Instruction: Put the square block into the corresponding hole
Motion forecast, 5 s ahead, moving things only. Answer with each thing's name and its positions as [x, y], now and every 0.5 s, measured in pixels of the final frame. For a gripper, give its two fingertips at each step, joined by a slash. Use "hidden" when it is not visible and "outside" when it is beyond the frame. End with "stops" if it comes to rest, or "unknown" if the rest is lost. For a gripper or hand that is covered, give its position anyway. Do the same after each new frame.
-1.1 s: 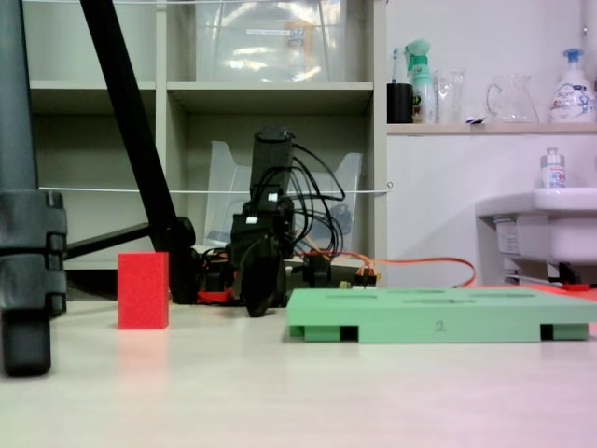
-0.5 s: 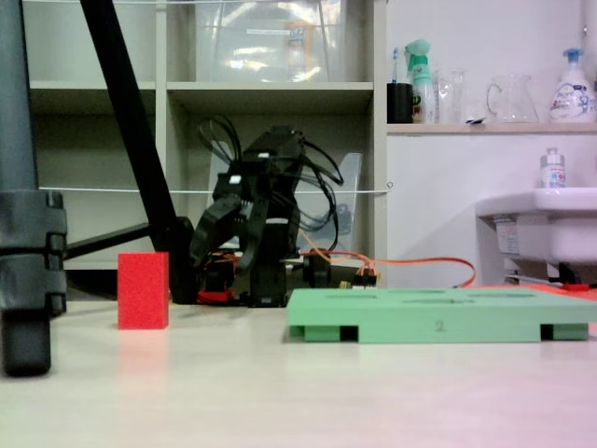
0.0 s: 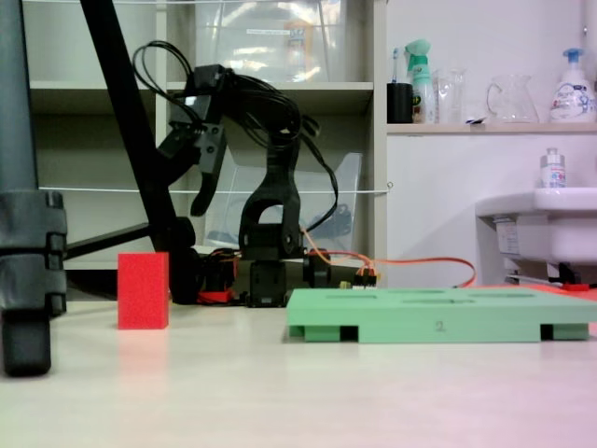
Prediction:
red square block: [143, 290] [143, 290] [155, 279] [168, 267] [195, 255] [311, 245] [353, 251] [356, 257] [356, 277] [350, 287] [350, 287]
black robot gripper: [145, 194]/[196, 214] [105, 226]/[188, 239] [120, 238]/[194, 248] [138, 248]/[201, 256] [169, 257]/[223, 260] [284, 249]/[343, 247] [324, 257]/[384, 255] [326, 262]/[385, 260] [326, 283]/[385, 285] [298, 184]/[371, 191] [176, 169]/[241, 205]

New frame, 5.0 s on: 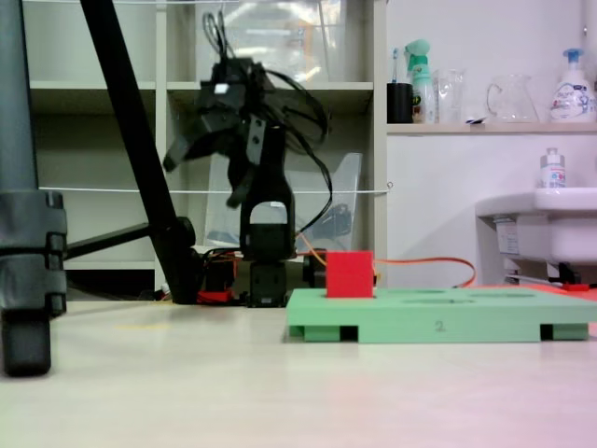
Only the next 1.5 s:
black robot gripper: [168, 169]/[231, 206] [213, 227]/[237, 261] [247, 311]/[252, 311] [249, 315]/[254, 315]

